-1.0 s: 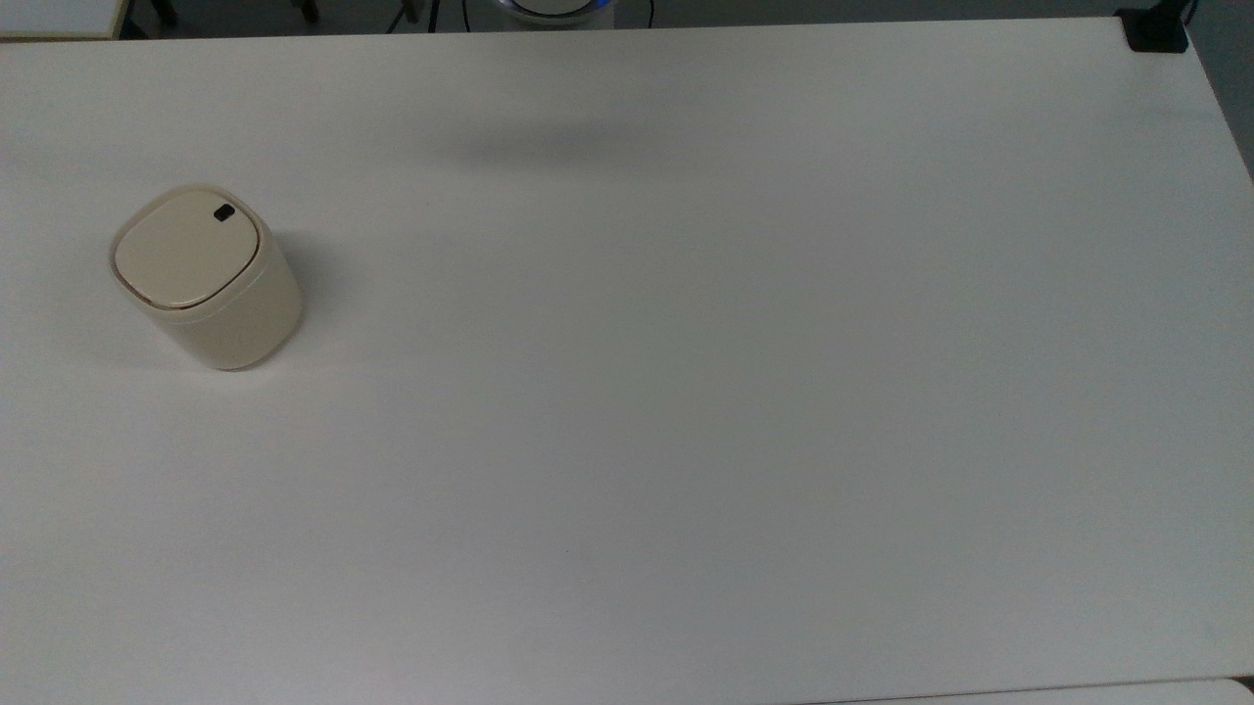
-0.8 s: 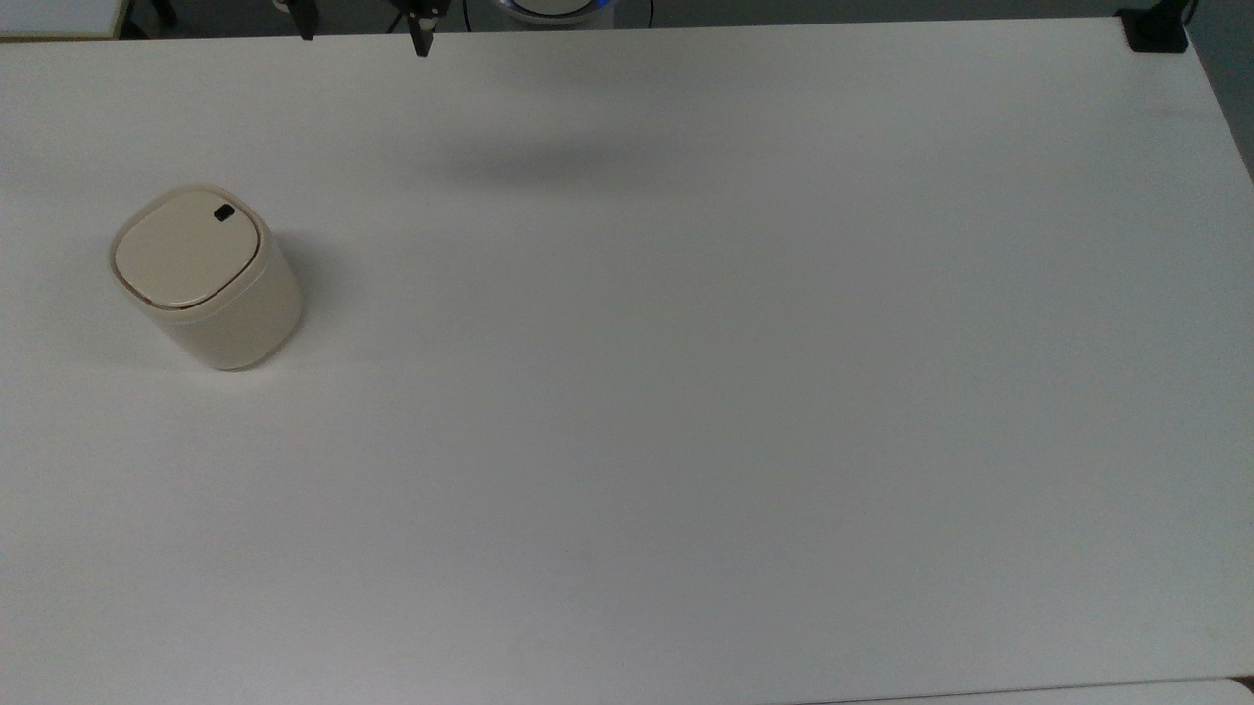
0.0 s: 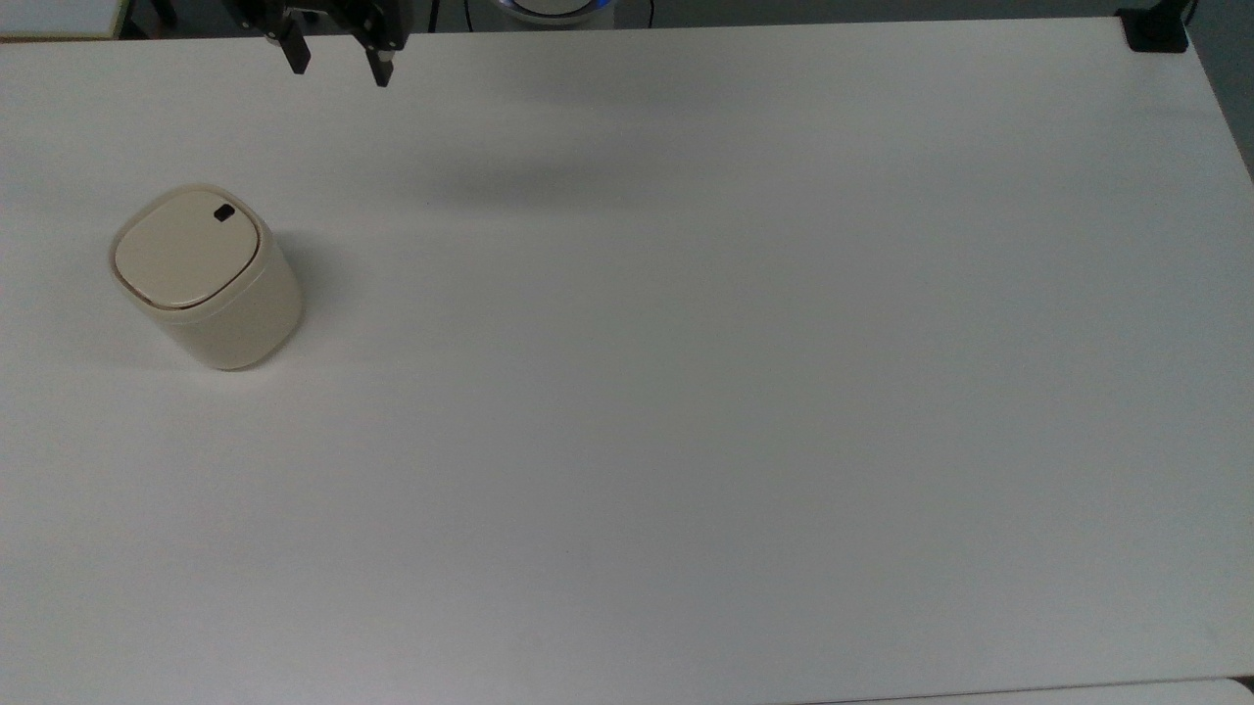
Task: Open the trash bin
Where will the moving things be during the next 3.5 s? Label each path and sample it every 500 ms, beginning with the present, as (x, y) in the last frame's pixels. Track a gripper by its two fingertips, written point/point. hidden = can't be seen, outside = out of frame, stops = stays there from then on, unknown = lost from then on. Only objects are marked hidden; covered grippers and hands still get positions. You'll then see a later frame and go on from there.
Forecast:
gripper: (305, 71)/(384, 84) (314, 90)/(315, 90) (219, 137)/(219, 137) (185, 184)/(186, 185) (222, 239)/(223, 240) (219, 240)/(219, 241) (225, 100)/(238, 107) (388, 78)/(499, 75)

